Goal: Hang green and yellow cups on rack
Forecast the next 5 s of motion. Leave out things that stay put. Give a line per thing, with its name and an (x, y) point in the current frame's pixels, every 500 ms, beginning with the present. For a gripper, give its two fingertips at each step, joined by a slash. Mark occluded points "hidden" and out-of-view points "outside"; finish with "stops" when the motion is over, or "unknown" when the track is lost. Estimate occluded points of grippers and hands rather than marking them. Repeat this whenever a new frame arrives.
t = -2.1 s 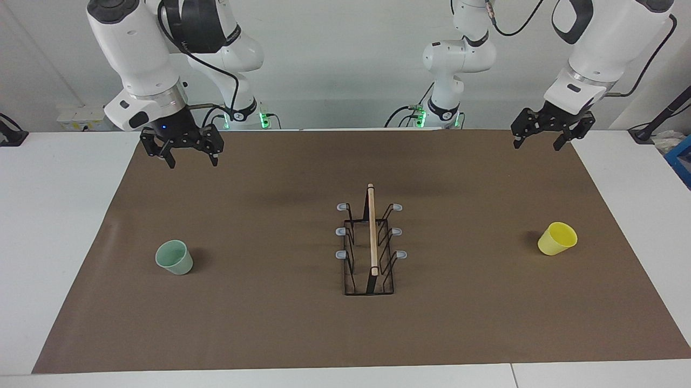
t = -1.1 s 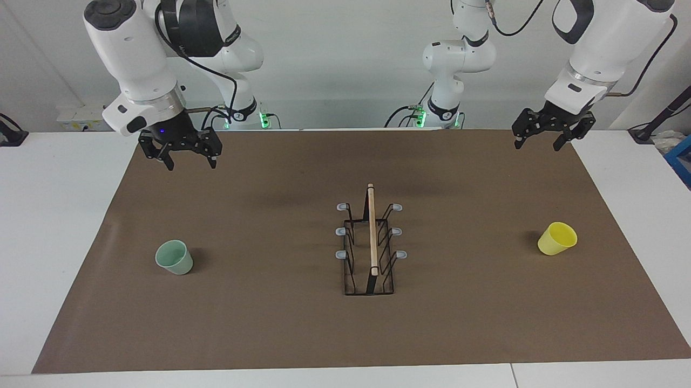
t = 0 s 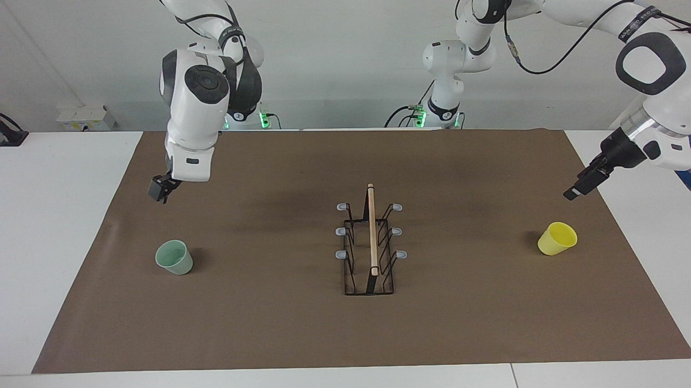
green cup: (174, 257) (174, 257) (174, 257) (174, 257) (174, 257) (174, 257) (173, 255) (170, 252) (169, 251) (179, 242) (210, 230)
robot's left gripper: (570, 195)/(582, 178) (588, 229)/(580, 203) (610, 253)/(593, 226) (607, 262)/(586, 235) (594, 256)/(573, 230) (589, 252)/(566, 229) (572, 255)/(547, 233) (565, 259)/(539, 239) (563, 261)/(537, 240) (560, 263)/(542, 249) (583, 260)/(562, 246)
robot's right gripper: (162, 200)/(190, 180) (178, 227)/(192, 202) (202, 250)/(209, 224) (210, 263)/(217, 239) (196, 271)/(199, 247) (183, 274)/(184, 250) (178, 275)/(177, 251) (172, 274)/(171, 258) (172, 274)/(172, 258) (183, 264)/(188, 248) (211, 245)/(223, 230)

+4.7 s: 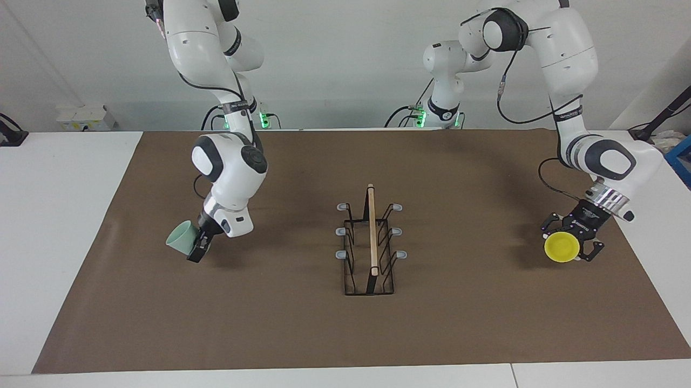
green cup: (184, 238) (223, 225) (270, 212) (290, 195) (309, 182) (329, 171) (339, 179) (342, 192) (343, 198) stops
yellow cup: (563, 246) (571, 235) (539, 225) (503, 223) (480, 219) (460, 214) (445, 211) (435, 208) (421, 203) (406, 201) (401, 202)
robot's left gripper: (570, 263)/(550, 249) (582, 256)/(562, 242) (546, 247)/(538, 231) (516, 243)/(514, 226) (494, 243)/(497, 226) (469, 230)/(477, 216) (455, 229)/(467, 216) (442, 223)/(456, 212) (420, 217)/(435, 207) (412, 216)/(429, 208) (404, 217)/(421, 209)
robot's right gripper: (196, 257)/(203, 242) (226, 243)/(240, 228) (270, 230)/(286, 215) (297, 212)/(311, 194) (305, 197)/(319, 179) (340, 183)/(353, 165) (342, 199)/(355, 181) (347, 209)/(362, 192) (348, 213)/(362, 196) stops

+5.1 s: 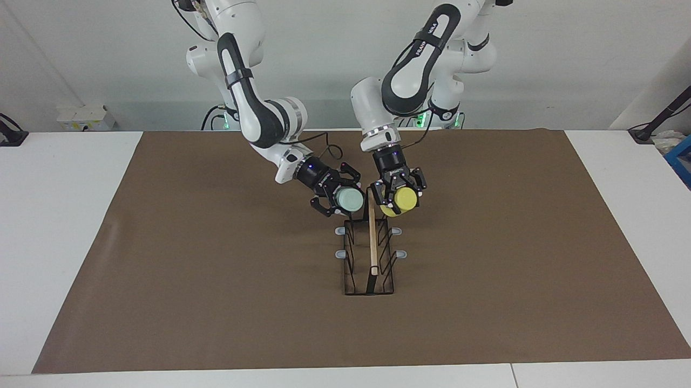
green cup: (348, 199) (349, 208) (347, 214) stops
yellow cup: (399, 202) (399, 207) (394, 216) stops
robot's left gripper: (402, 217)/(419, 210) (400, 217)/(420, 208) (399, 215)/(426, 204) (418, 218)/(445, 204) (458, 226)/(488, 211) (500, 216)/(534, 205) (520, 191)/(555, 185) (528, 166)/(564, 164) (530, 157)/(566, 157) stops
robot's right gripper: (352, 215)/(366, 198) (354, 223)/(366, 206) (344, 227)/(363, 203) (332, 218)/(355, 197) (313, 207)/(339, 188) (296, 201)/(324, 187) (278, 212)/(304, 199) (264, 219)/(286, 204) (237, 216)/(254, 193) (202, 201)/(217, 172) (178, 176)/(195, 145)

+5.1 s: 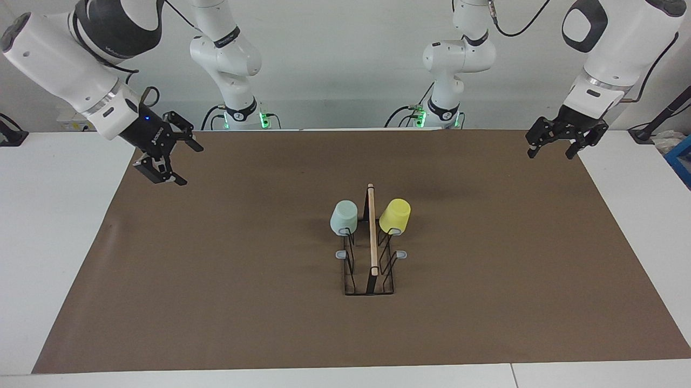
robot's right gripper: (174, 174)/(192, 143) (163, 167)/(191, 140) (192, 160)/(226, 141) (189, 160)/(224, 143) (176, 168)/(214, 152) (177, 165)/(215, 151) (187, 162)/(225, 151) (185, 161)/(224, 151) stops

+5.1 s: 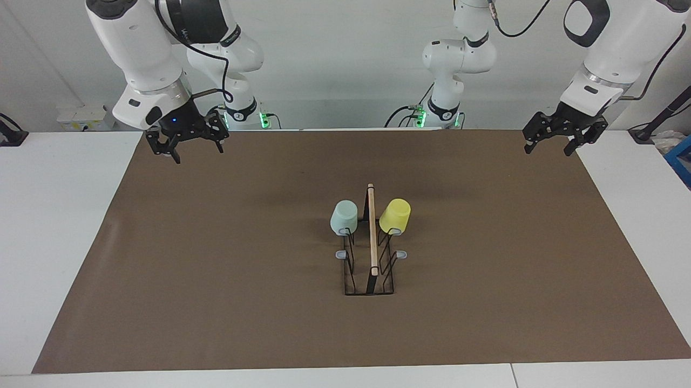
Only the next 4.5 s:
robot's right gripper: (180, 160)/(219, 151) (179, 160)/(219, 151) (164, 160)/(205, 153) (150, 160)/(191, 154) (150, 160)/(191, 154) (150, 154)/(192, 148) (148, 150)/(190, 144) (149, 151)/(191, 144) (158, 149)/(198, 147) (161, 148)/(200, 148)

